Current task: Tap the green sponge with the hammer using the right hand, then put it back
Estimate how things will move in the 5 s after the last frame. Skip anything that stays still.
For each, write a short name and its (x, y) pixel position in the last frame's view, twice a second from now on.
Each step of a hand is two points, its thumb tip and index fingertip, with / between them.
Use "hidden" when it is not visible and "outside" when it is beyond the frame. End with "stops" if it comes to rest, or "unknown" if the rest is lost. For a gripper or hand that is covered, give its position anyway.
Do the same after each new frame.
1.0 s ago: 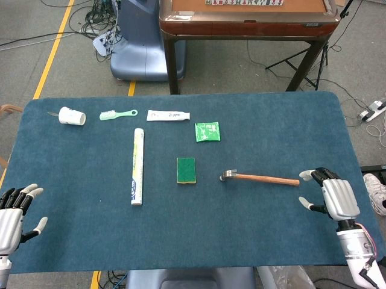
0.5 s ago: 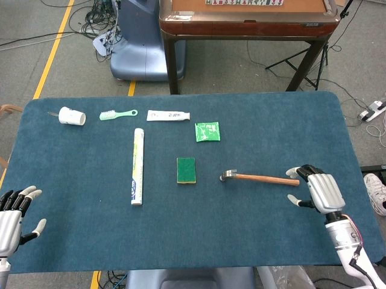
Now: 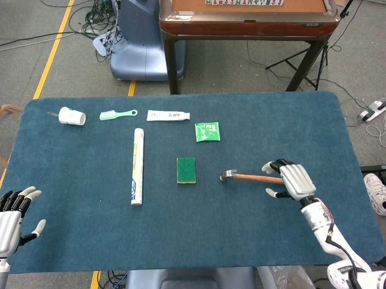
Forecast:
wooden-handled claw hammer: (258, 178) (258, 178) (258, 178) (258, 178) (258, 177) (258, 172) (257, 167) (239, 160) (226, 159) (224, 160) (223, 159)
left robot hand: (44, 220)/(40, 192) (44, 221)/(40, 193) (43, 221)/(40, 193) (42, 221)/(38, 193) (41, 222)/(36, 194) (40, 223)/(35, 195) (41, 223)/(37, 195) (39, 224)/(35, 195) stops
right robot hand: (267, 190)/(262, 170) (252, 185)/(248, 167) (245, 184)/(240, 169) (241, 184)/(236, 171) (240, 181)/(236, 171) (241, 175)/(237, 167) (239, 169)/(234, 161) (220, 164)/(214, 156) (205, 165)/(199, 158) (204, 167)/(198, 160) (203, 162)/(198, 155)

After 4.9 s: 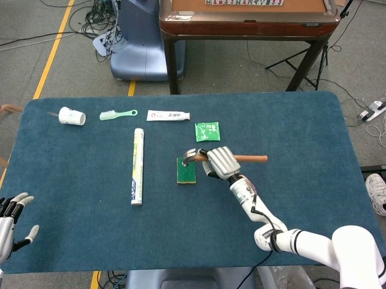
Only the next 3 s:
wooden-handled claw hammer: (223, 158) (224, 159) (231, 160) (250, 166) (251, 173) (252, 177) (252, 177)
left robot hand: (38, 226)/(33, 197) (37, 226)/(32, 198) (38, 227)/(34, 198) (42, 226)/(38, 198) (44, 226)/(40, 198) (44, 224)/(41, 196) (43, 220)/(40, 191)
right robot hand: (203, 162)/(198, 155) (204, 164)/(198, 157) (211, 164)/(205, 156) (232, 169)/(226, 158) (235, 179)/(229, 154) (248, 181)/(243, 152) (265, 175)/(262, 154)

